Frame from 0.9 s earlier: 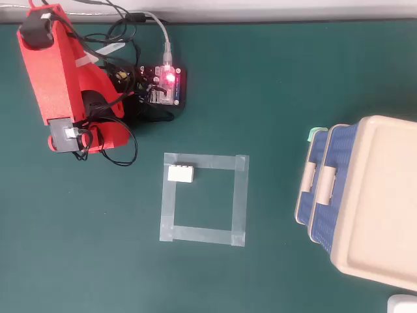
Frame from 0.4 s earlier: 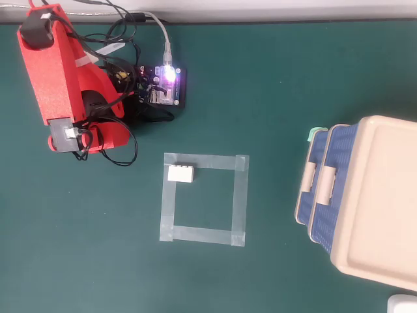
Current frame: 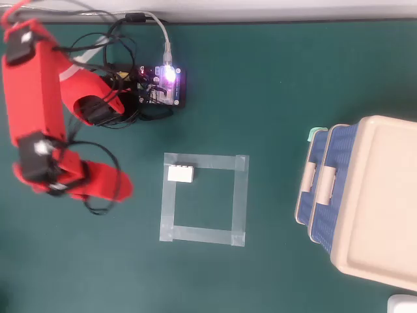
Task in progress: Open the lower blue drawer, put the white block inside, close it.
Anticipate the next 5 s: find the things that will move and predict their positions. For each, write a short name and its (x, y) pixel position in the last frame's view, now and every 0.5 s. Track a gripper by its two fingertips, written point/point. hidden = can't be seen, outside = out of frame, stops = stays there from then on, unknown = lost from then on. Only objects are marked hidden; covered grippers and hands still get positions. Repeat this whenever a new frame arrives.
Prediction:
blue drawer with beige handle: (346, 184) (346, 184) (346, 184) (346, 184) (346, 184) (322, 180) (296, 176) (289, 175) stops
gripper: (107, 184)/(127, 183) (218, 169)/(233, 165) (281, 180)/(288, 174) (309, 172)/(316, 168) (311, 173)/(316, 171) (294, 177)/(296, 177) (242, 178)/(244, 179) (194, 165)/(204, 172) (180, 185)/(192, 171) (171, 178)/(172, 160) (178, 181)/(179, 164)

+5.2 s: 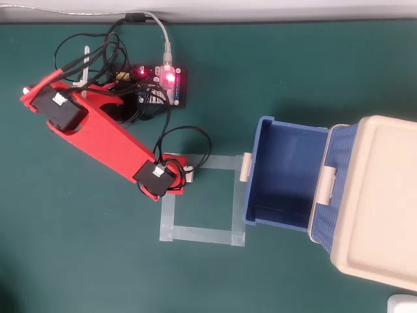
white block: (180, 173) (182, 173) (187, 180) (224, 173) (284, 171) (281, 160) (281, 160) hidden hidden hidden hidden
blue drawer with beige handle: (289, 175) (289, 175) (289, 175) (289, 175) (289, 175) (289, 175) (289, 175) (318, 180) (346, 184) stops
gripper: (179, 182)/(180, 165) (178, 177)/(179, 163) (185, 180)/(186, 171) (198, 179)/(203, 169) (278, 160)/(288, 155) (250, 162)/(270, 156) (218, 180)/(238, 179) (292, 186)/(312, 184) (149, 229)/(170, 232) (108, 143)/(126, 141) (109, 135)/(126, 133)

